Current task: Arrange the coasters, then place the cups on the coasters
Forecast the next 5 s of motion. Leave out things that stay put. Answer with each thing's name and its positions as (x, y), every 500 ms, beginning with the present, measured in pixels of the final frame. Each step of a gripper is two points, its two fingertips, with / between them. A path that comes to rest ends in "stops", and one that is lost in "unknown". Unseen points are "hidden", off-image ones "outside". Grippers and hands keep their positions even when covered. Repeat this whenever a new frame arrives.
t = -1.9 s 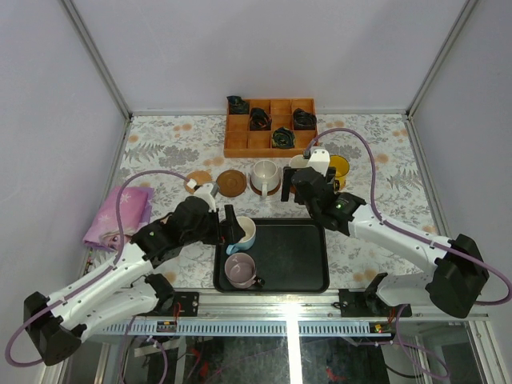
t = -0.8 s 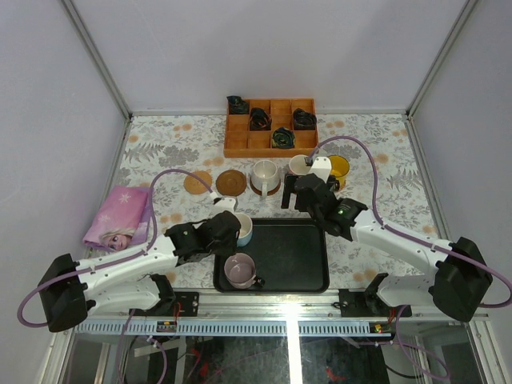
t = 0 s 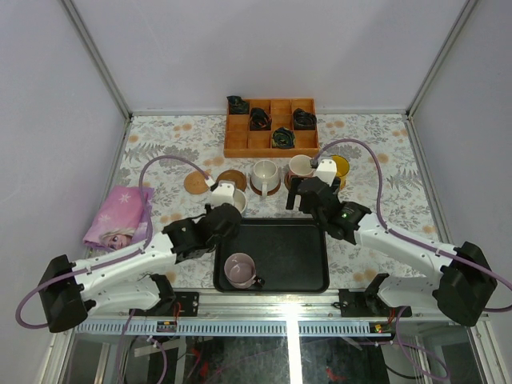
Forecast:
light blue mug: (233, 205) (219, 179) (224, 167) (228, 172) stops
robot's left gripper: (229, 221)/(231, 221) (218, 191)/(219, 191) (224, 181)/(225, 181) (227, 184)/(228, 184) (227, 185)/(228, 185) (226, 184)/(228, 184) (226, 182)/(230, 181) (221, 182)/(235, 180) (218, 183)/(234, 181) (214, 188)/(231, 185) (211, 187)/(229, 184)
robot's right gripper: (291, 194)/(318, 195) (308, 179)/(336, 182) (315, 170)/(343, 173) (314, 171)/(342, 174) (310, 174)/(338, 175) (308, 175)/(336, 177) (307, 176)/(334, 177) stops

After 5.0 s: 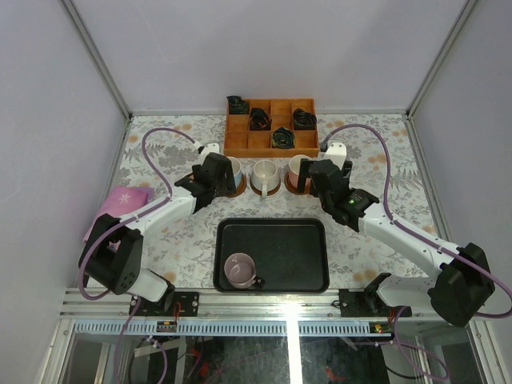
mauve mug with black handle: (242, 270) (242, 270) (242, 270) (242, 270) (242, 270) (241, 272) (247, 253) (267, 241) (272, 237) stops
robot's left gripper: (211, 187)/(229, 184) (207, 188)/(231, 184) (201, 196)/(227, 189) (193, 203)/(220, 195) (189, 209)/(215, 200) (188, 212)/(214, 202) (192, 213)/(218, 204) (208, 216)/(234, 213) (227, 225)/(252, 230) (237, 237)/(259, 248) (244, 240)/(262, 253)
robot's right gripper: (304, 178)/(332, 179) (297, 188)/(322, 184) (265, 232)/(280, 213) (256, 262)/(266, 240) (238, 265)/(246, 243) (241, 261)/(243, 256) (259, 239)/(259, 239) (277, 232)/(289, 230) (283, 221)/(298, 221) (307, 209)/(324, 211) (309, 210)/(326, 212)

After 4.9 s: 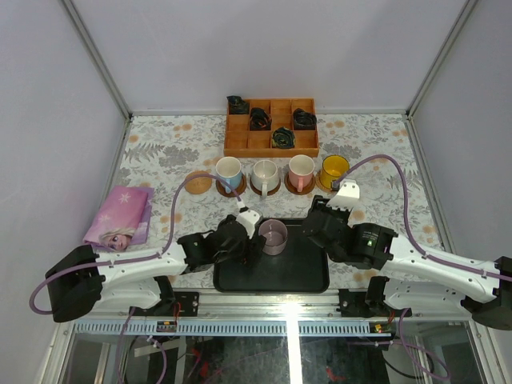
mauve mug with black handle: (272, 237) (272, 237) (271, 235) (256, 216) (211, 173) (186, 157) (189, 163) (195, 169) stops
robot's left gripper: (242, 241)/(261, 255) (250, 239)/(264, 251) (258, 246)/(260, 248) (243, 228)/(245, 229) (208, 184)/(211, 184) (185, 169)/(187, 168) (189, 177)/(191, 176) (192, 182)/(194, 181) stops
robot's right gripper: (310, 210)/(326, 212) (309, 210)/(325, 213) (308, 211)/(325, 213) (311, 209)/(327, 211) (327, 191)/(342, 193) (358, 171)/(371, 177) (358, 166)/(371, 172) stops

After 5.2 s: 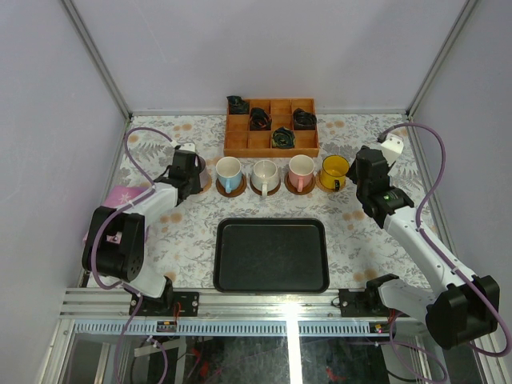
robot's left gripper: (192, 185)/(194, 185) (194, 185)/(196, 185) (192, 186)/(195, 185) (184, 186)/(201, 184) (177, 189)/(196, 186) (175, 190)/(194, 187) (176, 183)/(197, 179) (154, 174)/(181, 161) (126, 190)/(146, 166) (112, 207)/(125, 177) (111, 211)/(121, 180)
robot's right gripper: (357, 165)/(370, 170) (356, 165)/(369, 170) (354, 166)/(367, 171) (353, 166)/(367, 171) (353, 166)/(367, 171) (351, 167)/(364, 172) (351, 167)/(364, 173) (358, 169)/(377, 178) (374, 183)/(399, 200) (394, 194)/(415, 216) (393, 196)/(413, 219)

